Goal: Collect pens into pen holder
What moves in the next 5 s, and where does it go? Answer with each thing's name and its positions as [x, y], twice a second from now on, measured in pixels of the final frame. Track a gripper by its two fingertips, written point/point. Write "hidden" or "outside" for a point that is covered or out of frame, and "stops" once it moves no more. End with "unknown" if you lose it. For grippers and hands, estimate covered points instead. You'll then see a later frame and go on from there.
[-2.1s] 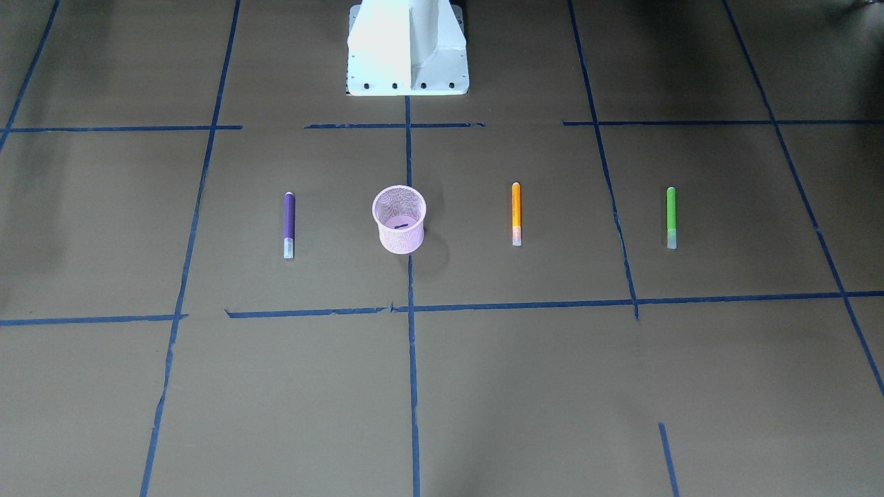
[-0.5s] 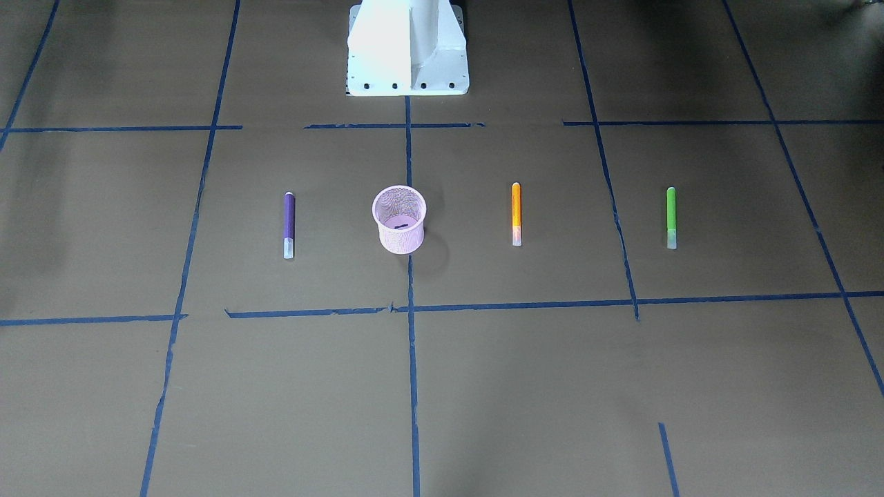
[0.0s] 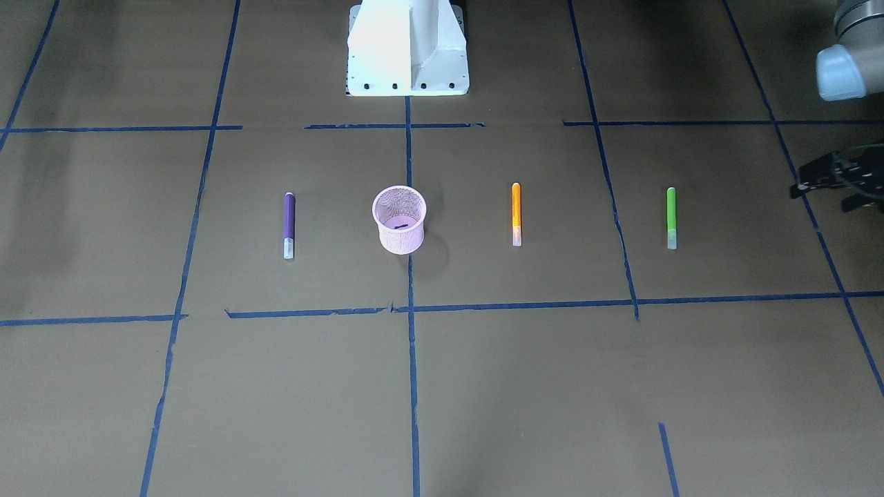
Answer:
green pen: [671, 218] [671, 218] [671, 218] [671, 218] [671, 218] [671, 218] [671, 218] [672, 218] [674, 218] [657, 228] [622, 253]
robot's left gripper: [840, 206]/[793, 194] [753, 220]/[708, 203] [722, 231]/[681, 216] [702, 225]/[666, 212] [687, 221]/[652, 209] [691, 225]/[657, 213] [688, 224]/[658, 214] [683, 222]/[662, 215] [678, 220]/[666, 216] [669, 222]/[661, 219] [632, 251]/[623, 248]

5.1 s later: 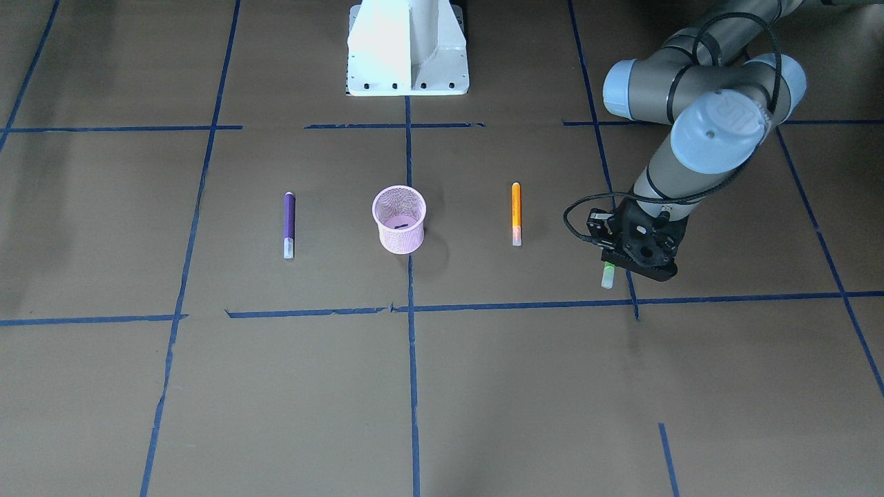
green pen: [612, 260] [578, 284] [519, 258] [459, 231] [424, 219] [407, 218] [394, 217] stops
robot's left gripper: [617, 259]/[608, 256] [580, 284]/[570, 280] [536, 288]/[525, 283] [459, 247]/[449, 243] [409, 190]/[399, 186] [403, 186]/[393, 182] [408, 193]/[390, 187] [431, 201]/[381, 184] [474, 238]/[417, 220] [495, 250]/[438, 232] [496, 250]/[440, 233]

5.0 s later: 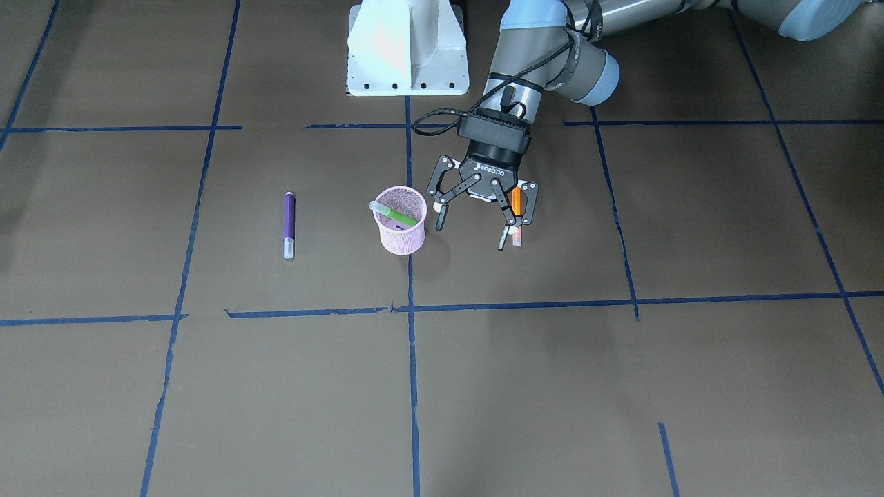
yellow pen: hidden hidden hidden hidden hidden hidden hidden [64, 258] [171, 244] [271, 218] [365, 195]
robot's left gripper: [496, 250]/[440, 233] [498, 251]/[441, 233] [501, 251]/[446, 234] [502, 251]/[446, 234] [501, 251]/[445, 233] [500, 250]/[444, 233] [502, 252]/[446, 235] [531, 268]/[477, 248] [556, 274]/[503, 254] [556, 265]/[505, 248] [555, 261]/[505, 245]
robot's right gripper: outside outside outside outside outside outside outside [104, 264]/[94, 268] [241, 232]/[231, 236] [330, 208]/[320, 212] [371, 199]/[361, 202]

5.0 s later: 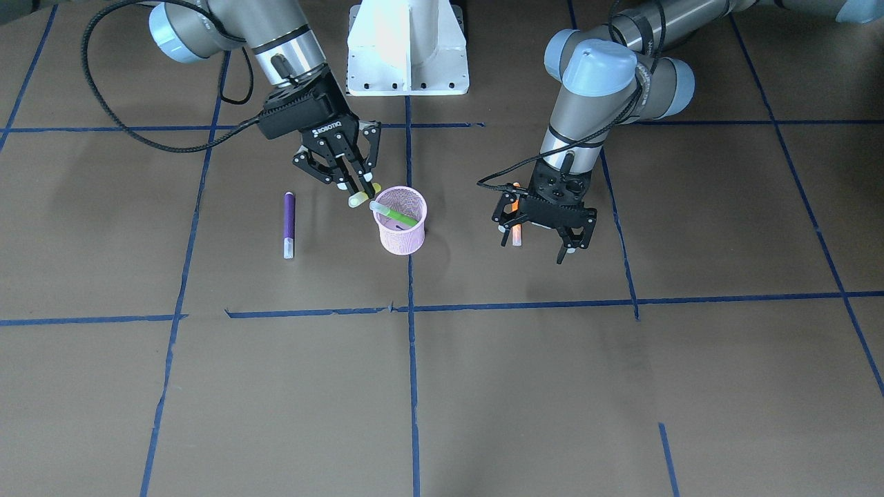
yellow pen: [365, 195] [375, 203] [385, 211] [396, 219] stops
robot's left gripper: [555, 261]/[505, 245] [550, 252]/[502, 236] [549, 248]/[501, 231] [545, 230]/[499, 215] [539, 228]/[494, 216] [537, 235]/[493, 226] [537, 235]/[501, 229] [532, 234]/[509, 230] [530, 233]/[509, 230] [525, 231]/[511, 229] [515, 227]/[507, 226]
robot's right gripper: [370, 199]/[359, 203] [394, 198]/[384, 201] [406, 208]/[394, 211] [422, 185]/[375, 199] [360, 169]/[307, 181] [293, 167]/[241, 175] [284, 166]/[232, 173] stops

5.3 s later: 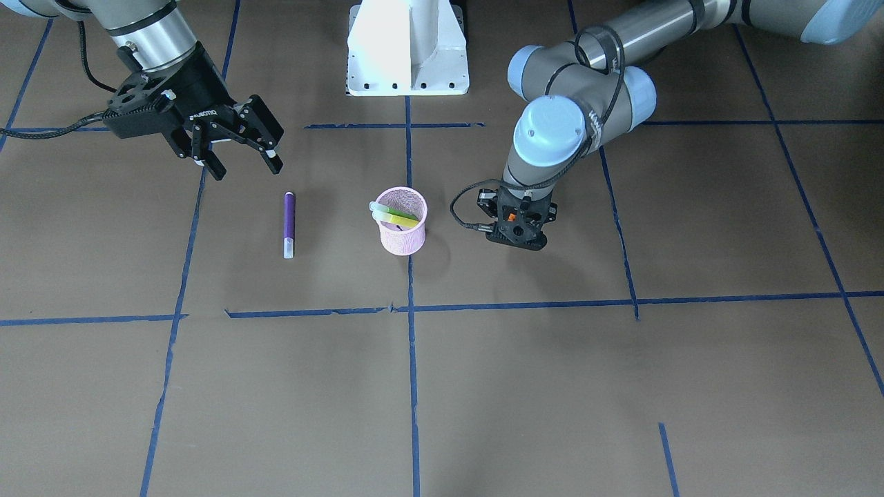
orange pen: [512, 211] [464, 219] [425, 217] [409, 216] [404, 220] [399, 223] stops
robot's left gripper: [501, 224]/[492, 222] [466, 235]/[456, 231] [421, 223]/[410, 219] [411, 213]/[401, 210] [416, 209]/[403, 205] [422, 206]/[394, 196] [471, 231]/[443, 222] [560, 236]/[528, 226] [577, 226]/[544, 216] stops
robot's right gripper: [273, 172]/[221, 178] [268, 175]/[216, 179] [268, 175]/[216, 179] [268, 179]/[216, 181] [267, 181]/[215, 183] [270, 189]/[219, 189] [290, 200]/[242, 195] [301, 215]/[253, 211] [308, 232]/[263, 228] [303, 227]/[280, 226] [301, 227]/[283, 225]

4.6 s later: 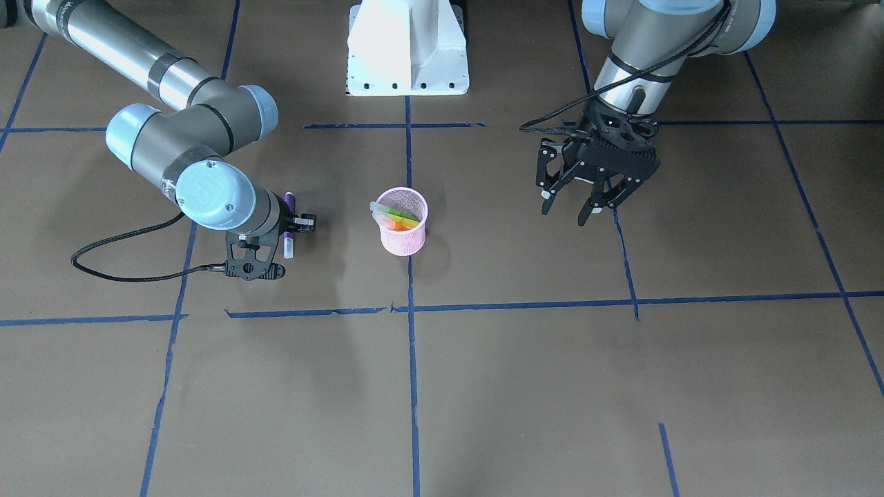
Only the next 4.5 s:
purple pen: [289, 225] [289, 225] [289, 225] [300, 218] [335, 199] [359, 200] [381, 204] [395, 216] [403, 223] [405, 224]
robot's left gripper: [578, 223]/[545, 213] [579, 224]/[546, 214] [580, 225]/[547, 215] [581, 225]/[547, 215] [581, 225]/[546, 214] [581, 225]/[546, 214] [583, 225]/[547, 214] [583, 225]/[547, 214] [589, 225]/[553, 215] [629, 235]/[592, 225]
robot's right gripper: [300, 227]/[283, 226] [301, 227]/[283, 225] [297, 226]/[288, 225] [308, 218]/[299, 217] [346, 192]/[337, 192] [372, 187]/[362, 188] [391, 205]/[380, 206] [407, 208]/[389, 210] [419, 196]/[369, 202] [344, 211]/[284, 218]

